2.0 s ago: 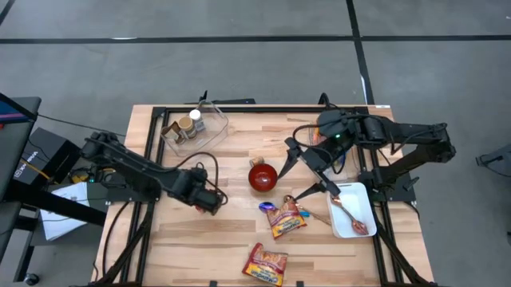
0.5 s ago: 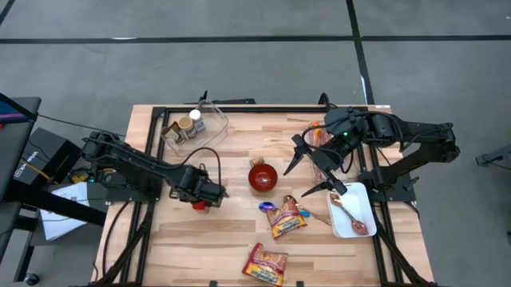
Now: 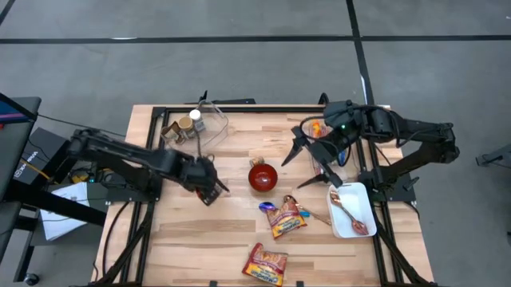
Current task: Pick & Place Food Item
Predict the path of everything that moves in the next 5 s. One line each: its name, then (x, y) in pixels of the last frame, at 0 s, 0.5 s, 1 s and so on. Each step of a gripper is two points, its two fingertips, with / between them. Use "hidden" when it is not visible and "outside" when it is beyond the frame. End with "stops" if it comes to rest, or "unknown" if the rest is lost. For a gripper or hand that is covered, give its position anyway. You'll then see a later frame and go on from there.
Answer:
red-capped spice jar: (201, 193) (200, 148) (197, 127) (202, 127) (207, 127) (209, 126) (210, 125) (209, 124) stops
robot's left gripper: (203, 184)/(210, 192) (195, 145)/(202, 155) (195, 117)/(201, 126) (206, 116)/(211, 125) (210, 117)/(215, 126) (210, 118)/(215, 126) (206, 109)/(213, 122) (214, 117)/(215, 119) (210, 129)/(210, 129) (209, 128)/(209, 128) (206, 124)/(206, 124)
robot's right gripper: (297, 188)/(282, 167) (293, 174)/(280, 153) (294, 182)/(281, 161) (291, 184)/(278, 164) (289, 180)/(277, 160) (289, 180)/(277, 160) (289, 180)/(277, 160) (289, 178)/(277, 158) stops

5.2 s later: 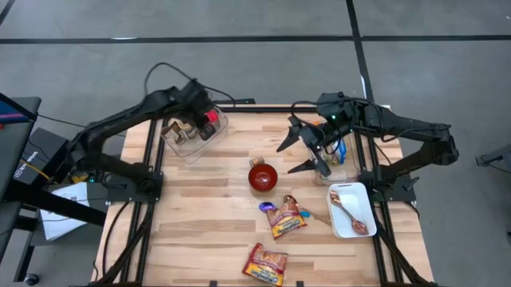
robot's left gripper: (209, 122)/(209, 122) (229, 151)/(228, 153) (224, 202)/(220, 213) (228, 190)/(227, 208) (227, 186)/(228, 203) (226, 188)/(227, 205) stops
robot's right gripper: (287, 172)/(277, 152) (297, 175)/(289, 158) (323, 206)/(322, 193) (305, 213)/(297, 191) (291, 202)/(292, 182) (296, 210)/(297, 190) (301, 229)/(300, 211) (301, 229)/(302, 214) (304, 233)/(305, 217) (303, 229)/(304, 219) (305, 224)/(305, 224)

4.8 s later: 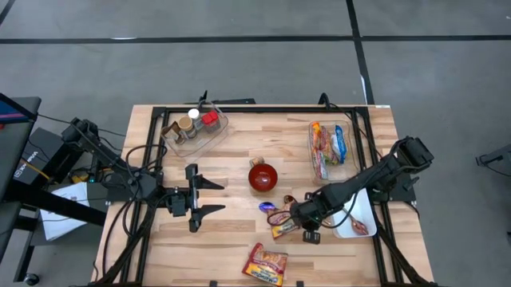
red and yellow snack bag: (286, 218) (286, 219) (292, 221) (292, 225) (286, 228) (281, 231) (278, 231) (277, 228) (275, 226) stops
robot's left gripper: (225, 190)/(225, 207) (225, 190)/(225, 207) (227, 193)/(226, 210) (237, 201)/(231, 217) (266, 206)/(257, 220) (277, 213)/(268, 227) (277, 215)/(268, 229) (277, 215)/(268, 228) (275, 215)/(273, 219) stops
robot's right gripper: (305, 226)/(305, 225) (301, 220)/(301, 220) (302, 223)/(302, 223) (295, 225)/(295, 225) (290, 228)/(290, 228) (285, 230)/(285, 230) (279, 230)/(279, 230) (275, 226)/(275, 226) (275, 226)/(275, 226) (275, 226)/(275, 226) (279, 231)/(275, 219)

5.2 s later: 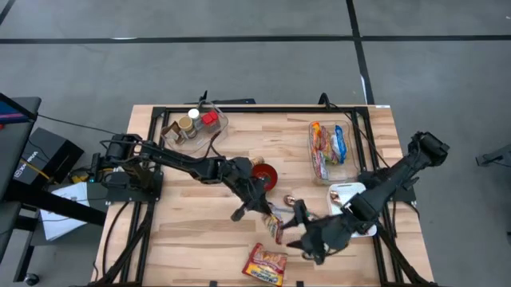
red and yellow snack bag: (273, 224) (279, 231) (280, 230) (279, 227) (278, 227) (279, 229) (282, 223) (298, 210) (315, 195) (320, 184) (325, 170)
robot's left gripper: (271, 216)/(271, 217) (275, 216)/(275, 216) (276, 215)/(276, 215) (276, 215)/(276, 216) (276, 215)/(276, 216) (282, 208)/(280, 211) (280, 195)/(274, 207) (250, 186)/(244, 202) (238, 182)/(231, 198) stops
robot's right gripper: (285, 243)/(279, 227) (292, 246)/(288, 237) (292, 239)/(289, 234) (284, 229)/(282, 228) (283, 228)/(282, 228) (283, 234)/(283, 234) (286, 231)/(286, 231) (305, 215)/(305, 215) (318, 195)/(318, 195) (322, 186)/(322, 186) (333, 164)/(333, 164)

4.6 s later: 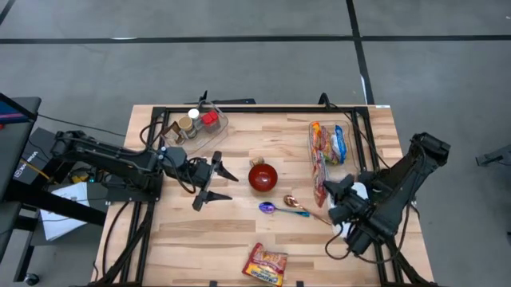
red and yellow snack bag: (320, 182) (326, 168) (329, 162) stops
robot's right gripper: (323, 182)/(323, 182) (334, 161)/(334, 161) (336, 158)/(336, 158) (337, 149)/(337, 149) (336, 158)/(336, 158) (333, 164)/(333, 164) (329, 165)/(329, 165) (325, 163)/(324, 161) (311, 177)/(311, 167) (293, 237)/(291, 228) (291, 259)/(289, 251)

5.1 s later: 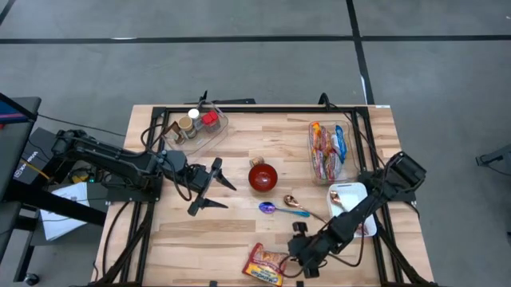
red and yellow snack bag: (266, 265) (266, 265) (266, 265) (265, 265) (279, 243) (294, 220) (313, 188) (324, 157) (326, 152) (330, 139) (336, 131)
robot's right gripper: (290, 259)/(289, 251) (288, 261)/(285, 253) (287, 260)/(284, 252) (285, 259)/(285, 258) (285, 251)/(285, 251) (302, 217)/(302, 217) (318, 182)/(318, 182) (332, 149)/(332, 149) (335, 152)/(335, 152) (338, 133)/(338, 133) (347, 119)/(347, 119)

